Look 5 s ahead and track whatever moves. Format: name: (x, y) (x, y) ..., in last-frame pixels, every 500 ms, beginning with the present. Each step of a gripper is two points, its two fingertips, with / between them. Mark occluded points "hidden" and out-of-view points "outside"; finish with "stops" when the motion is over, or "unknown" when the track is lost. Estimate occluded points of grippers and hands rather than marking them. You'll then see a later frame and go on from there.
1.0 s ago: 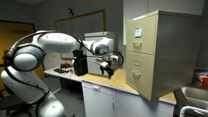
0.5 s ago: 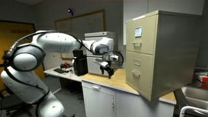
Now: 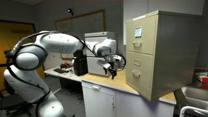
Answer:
gripper: (113, 79)/(106, 74) (122, 75)/(117, 69) (132, 72)/(128, 65) (138, 73)/(135, 66) (139, 75)/(137, 67) (137, 78)/(135, 70) (137, 81)/(135, 74) (136, 78)/(135, 74) (136, 76)/(135, 74) (135, 76)/(134, 75) (129, 78)/(129, 77)

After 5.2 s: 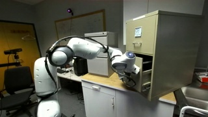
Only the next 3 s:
beige filing cabinet drawer: (135, 72) (132, 73) (129, 74) (126, 75) (123, 76) (124, 76) (127, 75)
gripper: (127, 79)/(126, 78) (121, 80)/(121, 79) (115, 81)/(114, 81) (108, 84)/(108, 82) (104, 91)/(103, 83) (107, 92)/(105, 82) (113, 77)/(109, 69)

